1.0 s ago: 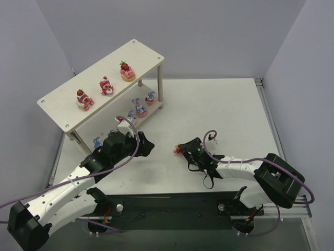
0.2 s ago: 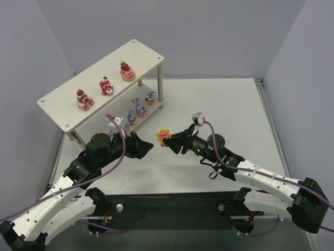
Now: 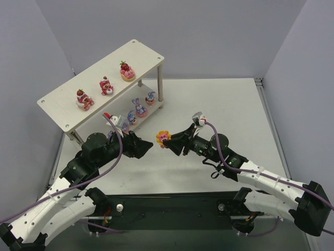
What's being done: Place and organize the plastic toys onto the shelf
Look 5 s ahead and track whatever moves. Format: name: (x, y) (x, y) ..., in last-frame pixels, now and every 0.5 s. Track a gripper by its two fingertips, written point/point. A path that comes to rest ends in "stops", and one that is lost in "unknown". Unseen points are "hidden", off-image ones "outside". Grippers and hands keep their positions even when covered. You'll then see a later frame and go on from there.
pink bear toy with yellow flower hood: (164, 139) (161, 148) (160, 148) (160, 148) (159, 147) (158, 147) (157, 154) (159, 142) (165, 108) hidden hidden
robot's left gripper: (141, 139)/(152, 143) (150, 140)/(159, 145) (155, 141)/(161, 144) (157, 142)/(161, 143) (156, 141)/(160, 142) (156, 141)/(160, 143) (154, 149)/(159, 150) (153, 146)/(157, 147) (159, 102)/(165, 104) (164, 74)/(171, 76) (152, 52)/(159, 54)
robot's right gripper: (164, 142)/(166, 139) (161, 151)/(163, 147) (161, 152)/(163, 147) (159, 151)/(161, 147) (158, 150)/(160, 146) (158, 150)/(160, 146) (158, 151)/(162, 146) (166, 147)/(172, 143) (177, 145)/(184, 143) (180, 148)/(187, 146) (182, 149)/(189, 146)

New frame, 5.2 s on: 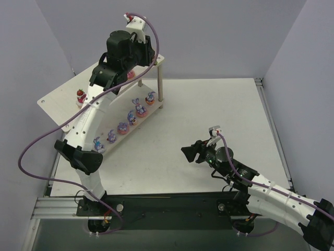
robot's left gripper: (147, 50)/(154, 52) (138, 51)/(145, 53) (136, 51)/(142, 52) (140, 55)/(146, 56) (141, 53)/(146, 54) (140, 52)/(147, 54) (137, 51)/(150, 54) (130, 42)/(148, 46) (113, 51)/(132, 58) (114, 110)/(128, 120) (89, 147)/(107, 154)
robot's right gripper: (182, 149)/(189, 146) (182, 150)/(189, 148) (182, 150)/(189, 148) (181, 151)/(189, 148) (181, 150)/(189, 148) (181, 150)/(189, 148) (181, 149)/(189, 147) (182, 149)/(190, 147) (191, 142)/(201, 140) (205, 140)/(215, 139) (219, 147)/(228, 146)

